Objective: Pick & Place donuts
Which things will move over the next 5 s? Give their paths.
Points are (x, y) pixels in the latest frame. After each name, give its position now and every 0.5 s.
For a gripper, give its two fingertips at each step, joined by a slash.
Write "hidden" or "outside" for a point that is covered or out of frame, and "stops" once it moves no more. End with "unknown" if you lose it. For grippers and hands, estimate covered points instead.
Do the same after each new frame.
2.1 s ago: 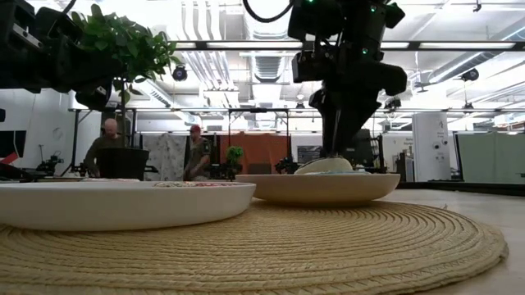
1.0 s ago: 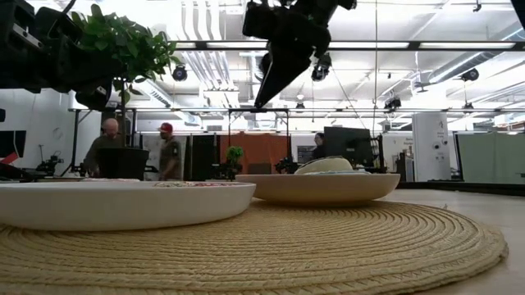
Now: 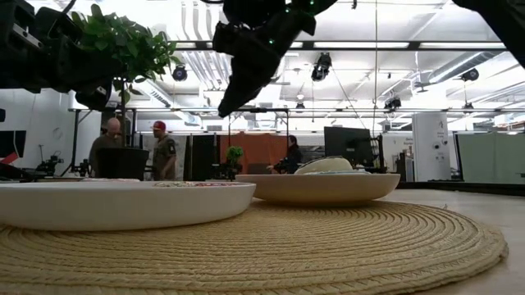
robot's right gripper: (220, 110)/(220, 115) (206, 109)/(208, 115) (219, 91)/(221, 99) (251, 94)/(251, 97) (293, 86)/(293, 87) (322, 80)/(322, 80) (347, 68)/(347, 68) (386, 77)/(386, 77) (401, 74)/(401, 74) (411, 53)/(411, 53) (415, 51)/(415, 51)

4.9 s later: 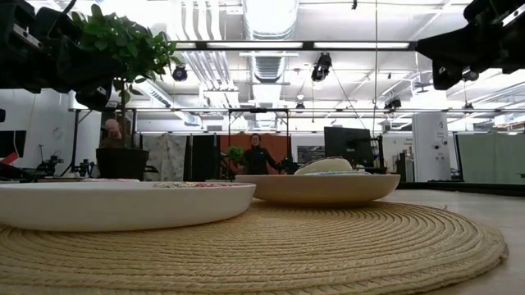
robot's left gripper: (119, 72)/(119, 72) (119, 72)/(119, 72) (119, 72)/(119, 72) (119, 72)/(119, 72) (119, 72)/(119, 72) (119, 72)/(119, 72) (119, 72)/(119, 72) (119, 72)/(119, 72) (119, 72)/(119, 72) (113, 15)/(113, 15) outside
robot's right gripper: (415, 46)/(415, 46) (414, 65)/(414, 65) (416, 66)/(416, 66) (420, 69)/(420, 69) stops

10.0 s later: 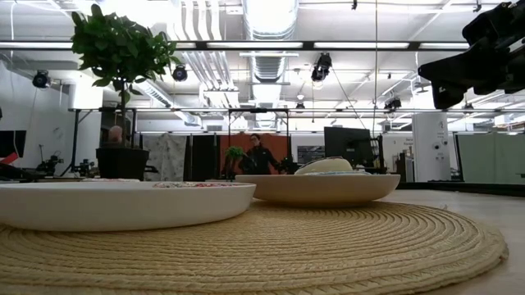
robot's left gripper: outside outside outside (166, 2)/(166, 2) (179, 41)/(179, 41) (184, 70)/(184, 70) (189, 81)/(189, 81) (184, 99)/(184, 99) (187, 106)/(187, 106) (185, 117)/(179, 110) (168, 125)/(157, 115)

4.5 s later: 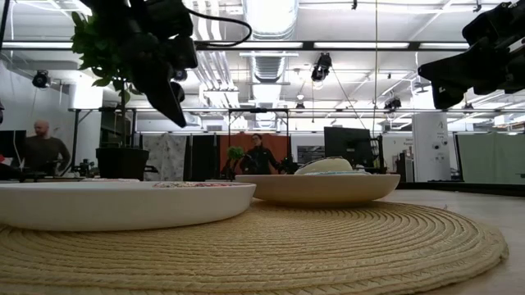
robot's left gripper: (185, 117)/(179, 110) (168, 125)/(157, 115) (136, 123)/(115, 112) (104, 146)/(69, 136) (108, 160)/(73, 156) (111, 173)/(77, 170) (116, 182)/(82, 182) (115, 191)/(82, 191) (113, 195)/(84, 195) (109, 194)/(87, 194) (111, 180)/(90, 179)

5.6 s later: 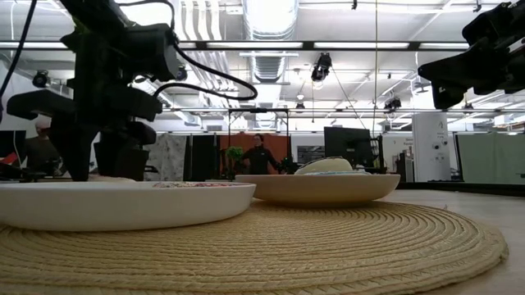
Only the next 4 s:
pink frosted donut: (108, 187) (106, 188) (108, 186) (111, 184) (120, 183) (134, 181) (136, 186) stops
robot's left gripper: (112, 185)/(91, 184) (108, 188)/(87, 188) (106, 188)/(88, 188) (105, 184)/(87, 183) (111, 175)/(94, 173) (149, 139)/(135, 137) (161, 137)/(148, 134) (141, 149)/(129, 146) (141, 147)/(136, 144)

